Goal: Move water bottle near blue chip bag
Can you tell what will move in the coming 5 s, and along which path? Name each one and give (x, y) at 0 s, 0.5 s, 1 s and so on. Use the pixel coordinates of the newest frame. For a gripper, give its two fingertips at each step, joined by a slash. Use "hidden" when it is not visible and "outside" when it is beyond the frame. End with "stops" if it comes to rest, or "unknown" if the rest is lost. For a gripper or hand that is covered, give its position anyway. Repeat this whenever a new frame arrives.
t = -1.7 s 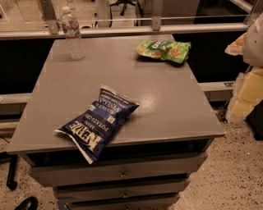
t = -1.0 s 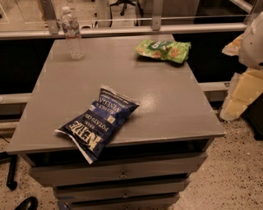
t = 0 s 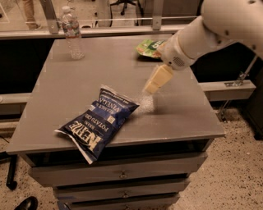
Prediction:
robot gripper with yellow fingers: (146, 93)/(158, 48) (117, 79)/(135, 42) (106, 73)/(127, 39) (102, 69)/(124, 35) (92, 57)/(116, 26) (82, 48)/(105, 19) (74, 43)/(96, 16) (72, 46)/(92, 19) (69, 47)/(88, 21) (67, 47)/(83, 25) (67, 43)/(76, 30)

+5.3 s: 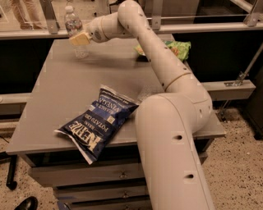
clear plastic water bottle: (76, 33) (87, 31) (104, 24) (114, 42) (125, 59) (131, 71) (131, 72) (133, 72) (136, 75) (129, 80) (131, 84)
robot gripper with yellow fingers: (70, 41)/(80, 30) (81, 39)/(90, 28) (97, 34)/(105, 23) (106, 50)/(115, 40) (115, 67)/(124, 57) (122, 78)/(131, 68) (121, 80)/(131, 70) (120, 85)/(137, 71) (115, 102)/(154, 76) (116, 104)/(155, 76) (117, 104)/(155, 76)

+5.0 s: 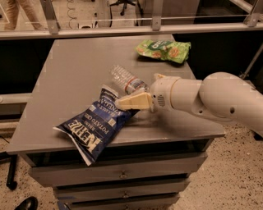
clear plastic water bottle: (131, 84) (137, 81) (147, 75) (149, 75) (151, 74) (151, 74) (145, 77) (142, 76) (143, 73) (144, 72) (142, 72)
robot gripper with yellow fingers: (117, 104)/(155, 76) (119, 100)/(159, 69) (127, 89)/(168, 53) (135, 89)/(177, 53) (143, 89)/(185, 52) (148, 88)/(189, 52) (148, 86)/(187, 52) (144, 88)/(179, 58) (141, 86)/(168, 62) (143, 82)/(159, 67) (142, 81)/(153, 69)

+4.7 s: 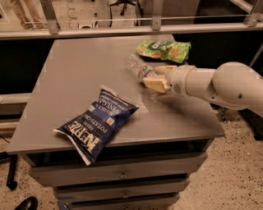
clear plastic water bottle: (144, 71) (140, 72) (137, 73) (136, 85) (134, 93) (135, 97) (135, 100) (138, 99) (148, 91) (145, 92) (144, 92)
blue chip bag: (97, 125) (97, 125) (97, 125) (97, 125) (97, 125) (96, 128) (94, 130) stops
robot gripper with yellow fingers: (143, 81)/(155, 69) (141, 81)/(152, 69) (139, 82)/(148, 69) (139, 93)/(148, 78) (141, 103)/(148, 87) (140, 108)/(147, 91) (139, 112)/(146, 94) (138, 118)/(149, 92) (139, 127)/(159, 82) (130, 125)/(151, 79) (119, 124)/(139, 77)

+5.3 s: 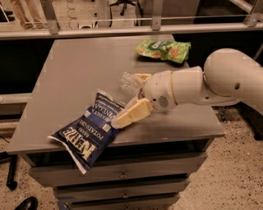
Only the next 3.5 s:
robot gripper with yellow fingers: (113, 124)/(133, 76) (114, 123)/(134, 75) (117, 120)/(138, 72) (148, 110)/(180, 58) (178, 99)/(222, 44) (182, 95)/(226, 38) (179, 93)/(208, 27) (180, 77)/(202, 5)

